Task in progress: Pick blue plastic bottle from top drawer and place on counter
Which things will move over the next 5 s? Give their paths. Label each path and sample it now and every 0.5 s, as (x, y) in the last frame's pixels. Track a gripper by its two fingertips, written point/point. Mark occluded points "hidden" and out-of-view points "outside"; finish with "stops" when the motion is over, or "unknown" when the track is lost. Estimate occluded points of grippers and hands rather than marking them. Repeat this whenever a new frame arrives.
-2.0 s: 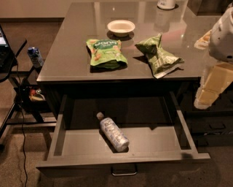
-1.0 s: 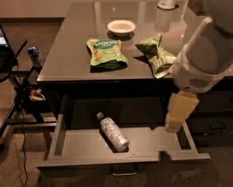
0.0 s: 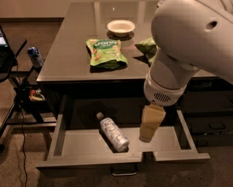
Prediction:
robot gripper: (145, 141)/(153, 91) (132, 141)/(144, 96) (119, 141)/(135, 102) (109, 142)/(129, 106) (105, 142)/(127, 110) (101, 143)/(125, 114) (98, 142)/(125, 117) (96, 143)/(124, 119) (95, 145)/(123, 123) (95, 145)/(123, 125) (96, 145)/(123, 126)

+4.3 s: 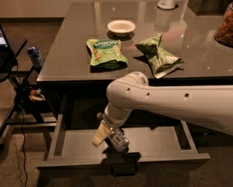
blue plastic bottle: (114, 133) (114, 133) (114, 133) (114, 132) (115, 131) (115, 129) (115, 130) (114, 131) (115, 129) (115, 125) (115, 118)
robot gripper: (95, 145)/(123, 125) (96, 145)/(123, 126) (97, 146)/(123, 127) (100, 146)/(123, 127) (104, 142)/(120, 128) (108, 139)/(118, 128) (109, 138)/(117, 128) (108, 140)/(117, 129) (109, 138)/(117, 127) (109, 134)/(118, 123) (109, 129)/(118, 116)

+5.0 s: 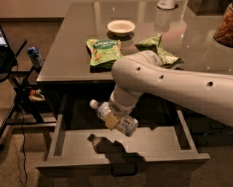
blue plastic bottle: (115, 118) (112, 116) (104, 111) (95, 106) (89, 103) (83, 95) (78, 87) (75, 78) (77, 68) (83, 62) (79, 58)
robot gripper: (109, 129)/(118, 116) (106, 127)/(115, 114) (98, 123)/(107, 109) (89, 119)/(98, 103) (83, 117)/(91, 100) (78, 108)/(86, 91) (74, 99)/(81, 82) (71, 90)/(78, 73) (74, 78)/(80, 62) (80, 72)/(85, 57) (76, 67)/(82, 52)

